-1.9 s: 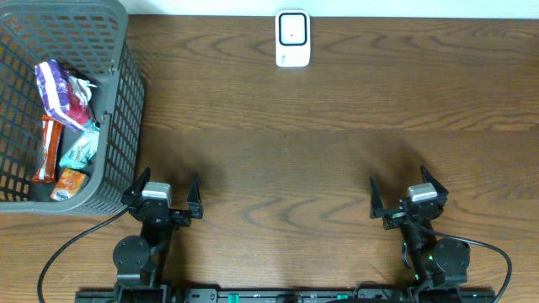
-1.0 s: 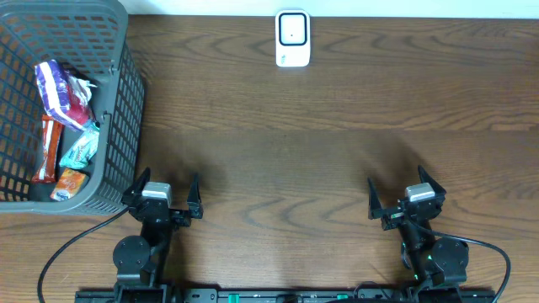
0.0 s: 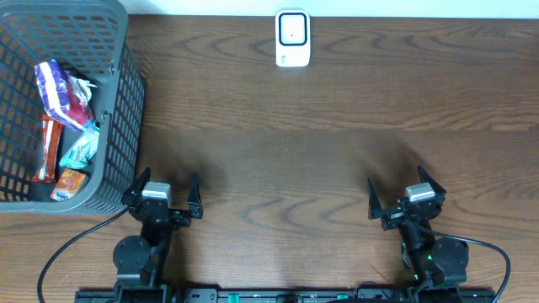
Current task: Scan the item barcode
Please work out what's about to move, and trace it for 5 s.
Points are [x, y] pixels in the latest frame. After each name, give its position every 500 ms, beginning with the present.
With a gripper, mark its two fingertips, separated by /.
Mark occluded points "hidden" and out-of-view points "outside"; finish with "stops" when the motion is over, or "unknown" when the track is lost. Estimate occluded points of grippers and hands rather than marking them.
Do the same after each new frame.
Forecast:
robot's left gripper: [152, 169]/[196, 175] [152, 169]/[196, 175] [152, 169]/[196, 175] [154, 169]/[197, 174] [146, 156]/[195, 167] [131, 154]/[186, 167] [153, 128]/[203, 149] [166, 117]/[214, 144] [189, 106]/[228, 130] [91, 68]/[147, 62] outside/[47, 62]

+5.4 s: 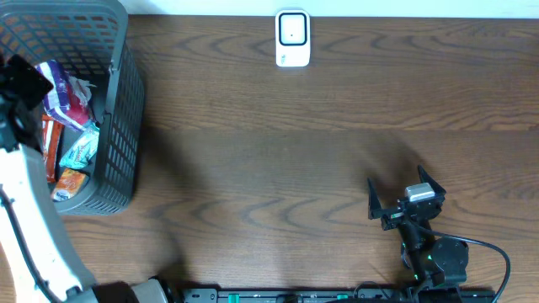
purple and red pouch: [64, 95] [64, 95] [65, 96] [43, 69] [64, 29] [207, 59] [299, 106] [298, 117] [285, 120] stops
robot's left gripper: outside/[24, 75] [15, 104]/[60, 85] [38, 104]/[80, 90] [49, 90]/[54, 88] outside [230, 86]/[236, 84] [298, 116]/[303, 114] [285, 112]/[315, 101] [151, 20]/[189, 1] outside/[3, 66] [17, 129]/[52, 94]

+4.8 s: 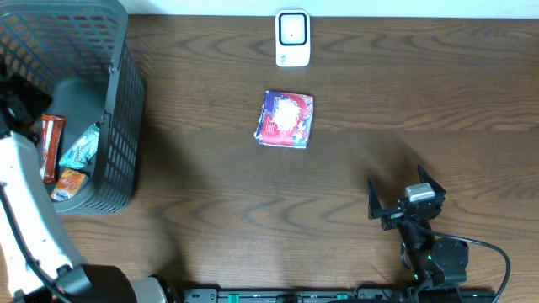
teal packet: [82, 147] [82, 147] [82, 147] [82, 149] [82, 146] [74, 107] [73, 43] [151, 74] [228, 106] [255, 119] [250, 117]
robot's left gripper: outside/[27, 99] [56, 136]/[93, 112] [64, 137]/[103, 120] [76, 144]/[104, 133] [89, 142]/[91, 141] [49, 69]/[53, 66] [88, 22]/[92, 18] [237, 61]/[241, 60] [262, 90]/[266, 89] [255, 97]/[259, 96] [240, 93]/[251, 90]

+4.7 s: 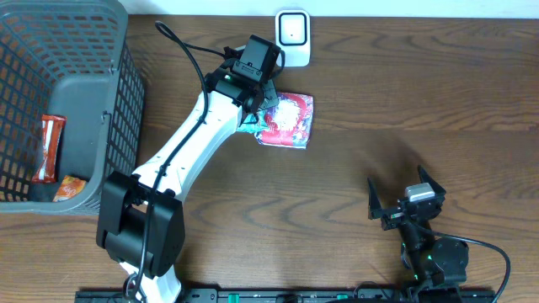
robot's left gripper: [253, 95]/[257, 94] [233, 95]/[256, 88] [223, 82]/[258, 71] [191, 59]/[237, 51] [84, 35]/[135, 12] outside/[3, 47] outside/[17, 108] [37, 175]/[68, 150] [55, 192]/[81, 165] [52, 200]/[73, 171] [68, 198]/[83, 176]

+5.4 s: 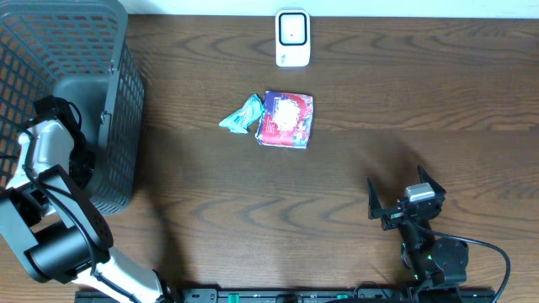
purple and red pouch: [285, 120] [285, 120] [285, 120] [286, 120] [291, 121] [301, 122] [310, 122] [318, 123] [323, 123] stops
teal packet: [243, 115] [243, 115] [243, 115] [244, 116] [251, 120] [261, 123] [267, 122] [273, 121] [277, 120] stops
small orange pack: hidden hidden hidden [239, 56] hidden hidden hidden hidden hidden hidden [249, 117]
robot's left gripper: [77, 189]/[78, 188] [10, 108]/[11, 105] [162, 32]/[164, 32] [241, 73]/[243, 74] [259, 114]/[261, 115] [296, 122]/[297, 123] [292, 103]/[293, 104] [247, 91]/[251, 93] [252, 100]/[257, 102] [221, 33]/[242, 37] [25, 26]/[73, 23]

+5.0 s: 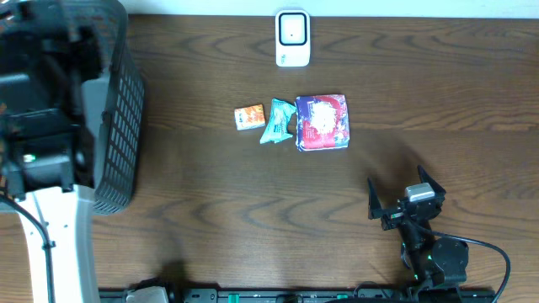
red snack bar: hidden hidden hidden [49, 149] [55, 144] [61, 139] [66, 108] [114, 40] [229, 61] [250, 88] [244, 111]
robot's left gripper: [25, 26]/[73, 23] outside/[23, 93] [6, 131]/[57, 125] [19, 144]/[66, 139] [36, 152]/[72, 149] [57, 153]/[59, 153] [64, 107]/[66, 107] [102, 10]/[104, 9] [245, 67]/[246, 67] [258, 99]/[267, 98] [254, 100]/[277, 97]

